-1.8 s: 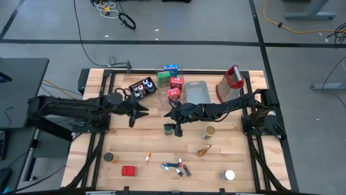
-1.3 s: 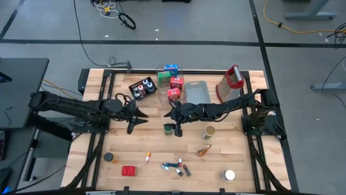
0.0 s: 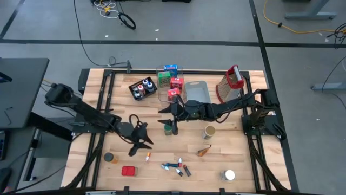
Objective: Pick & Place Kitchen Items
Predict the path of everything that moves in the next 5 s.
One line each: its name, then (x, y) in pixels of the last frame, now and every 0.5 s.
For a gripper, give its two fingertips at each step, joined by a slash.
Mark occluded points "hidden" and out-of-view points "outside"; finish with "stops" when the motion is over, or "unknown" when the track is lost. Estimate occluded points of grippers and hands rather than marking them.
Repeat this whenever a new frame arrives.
robot's left gripper: (153, 144)/(151, 148) (153, 148)/(152, 153) (151, 145)/(153, 151) (146, 151)/(148, 156) (147, 150)/(150, 155) (147, 151)/(150, 156) (146, 149)/(148, 153) (148, 142)/(150, 144) (145, 120)/(147, 122) (141, 93)/(142, 96) (142, 87)/(143, 89)
robot's right gripper: (158, 121)/(159, 112) (158, 121)/(158, 111) (158, 120)/(159, 109) (164, 121)/(163, 110) (165, 126)/(164, 115) (165, 121)/(165, 111) (165, 121)/(165, 111) (165, 122)/(165, 111) (165, 122)/(165, 111) (165, 122)/(165, 111) (167, 123)/(167, 113)

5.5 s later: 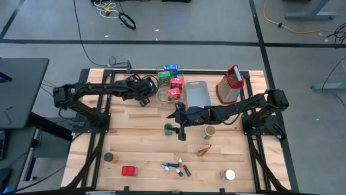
robot's left gripper: (140, 88)/(143, 92) (146, 97)/(148, 100) (161, 127)/(161, 132) (168, 165)/(166, 170) (167, 168)/(165, 173) (166, 166)/(164, 170) (164, 161)/(162, 165) (159, 155)/(160, 162) (158, 156)/(161, 162) (156, 157)/(159, 163) (157, 157)/(158, 159)
robot's right gripper: (166, 128)/(167, 118) (167, 134)/(167, 123) (173, 159)/(170, 148) (172, 159)/(170, 148) (175, 165)/(173, 153) stops

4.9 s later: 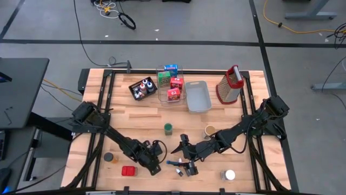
robot's left gripper: (157, 157)/(158, 160) (154, 145)/(155, 148) (148, 106)/(150, 108) (141, 93)/(143, 95) (143, 90)/(145, 92) (142, 89)/(144, 92) (145, 92)/(148, 96) (151, 101)/(153, 105) (154, 110)/(156, 114) (154, 117)/(155, 122) (153, 116)/(155, 121)

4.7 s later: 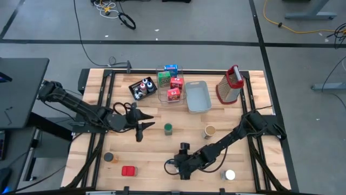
dark teal tube with blue cap: (174, 162) (173, 161) (167, 148) (165, 140) (165, 138) (163, 137) (163, 137) (161, 135) hidden hidden hidden
robot's left gripper: (154, 117)/(155, 122) (153, 116)/(155, 121) (154, 121)/(155, 126) (159, 136)/(157, 142) (163, 135)/(162, 142) (163, 134)/(162, 139) (163, 135)/(162, 139) (159, 133)/(159, 137) (148, 122)/(149, 125) (133, 98)/(135, 100) (133, 89)/(135, 92)
robot's right gripper: (175, 166)/(175, 157) (175, 162)/(175, 159) (169, 152)/(169, 148) (168, 141)/(169, 137) (168, 140)/(169, 136) (166, 140)/(167, 136) (166, 141)/(167, 136) (166, 142)/(167, 133) stops

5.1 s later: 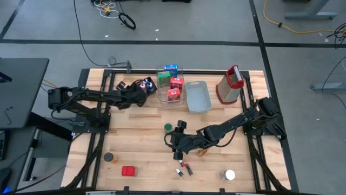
small red bottle with white cap: (182, 163) (182, 163) hidden hidden hidden hidden hidden (169, 147) (163, 133) (163, 132) (165, 129)
robot's left gripper: (133, 88)/(136, 91) (137, 90)/(141, 94) (153, 113)/(154, 117) (156, 118)/(157, 123) (157, 118)/(157, 124) (157, 118)/(157, 124) (157, 118)/(157, 123) (156, 122)/(156, 127) (157, 124)/(157, 129) (161, 123)/(161, 130) (163, 122)/(163, 129)
robot's right gripper: (166, 144)/(167, 134) (166, 148)/(167, 138) (170, 158)/(170, 148) (181, 168)/(182, 159) (180, 165)/(183, 156) (181, 164)/(182, 158) (177, 158)/(178, 155) (168, 148)/(168, 145) (162, 133)/(163, 130) (161, 131)/(162, 127) (163, 128)/(164, 125)

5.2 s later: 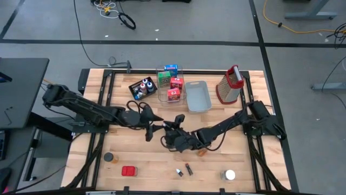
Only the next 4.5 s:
small red bottle with white cap: (165, 126) (164, 123) (164, 121) (162, 121) (159, 117) (155, 113) hidden hidden hidden hidden
robot's left gripper: (163, 120)/(164, 127) (163, 113)/(166, 121) (161, 114)/(164, 121) (163, 119)/(164, 122) (163, 119)/(163, 121) (161, 116)/(162, 118) (140, 100)/(141, 101) (131, 89)/(132, 90) (134, 88)/(137, 90) (133, 89)/(137, 92)
robot's right gripper: (163, 124)/(164, 121) (163, 121)/(164, 118) (163, 121)/(164, 118) (162, 122)/(164, 118) (162, 123)/(164, 118) (163, 131)/(165, 124) (165, 131)/(168, 124) stops

